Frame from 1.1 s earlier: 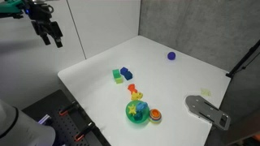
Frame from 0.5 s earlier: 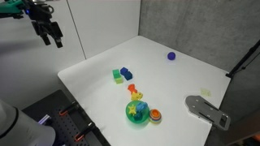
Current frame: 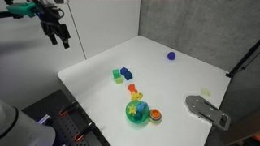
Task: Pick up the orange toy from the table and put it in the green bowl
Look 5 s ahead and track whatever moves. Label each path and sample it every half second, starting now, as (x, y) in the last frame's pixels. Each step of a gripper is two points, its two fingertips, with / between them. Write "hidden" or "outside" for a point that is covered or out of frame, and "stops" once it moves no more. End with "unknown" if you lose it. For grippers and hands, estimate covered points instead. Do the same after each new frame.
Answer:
gripper: (67, 48)/(56, 45) (84, 49)/(73, 44) (105, 53)/(94, 48) (119, 63)/(109, 59) (128, 73)/(119, 69) (129, 74)/(121, 69) (132, 82)/(124, 77) (134, 87)/(126, 83) (136, 88)/(128, 84) (136, 88)/(127, 85) (135, 88)/(131, 87)

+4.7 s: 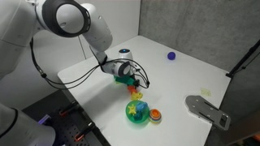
orange toy: (132, 89) (134, 89) (136, 84) (133, 87) (131, 91) (133, 101) (134, 112) (134, 115) stops
gripper: (136, 88)/(129, 86) (135, 87)/(132, 86) (137, 82)/(135, 81) (134, 81)/(133, 80) (132, 90)/(130, 89) (132, 104)/(131, 103) (134, 110)/(133, 109) (135, 112)/(132, 109) (138, 112)/(129, 105) (137, 103)/(126, 96) (128, 90)/(119, 81)

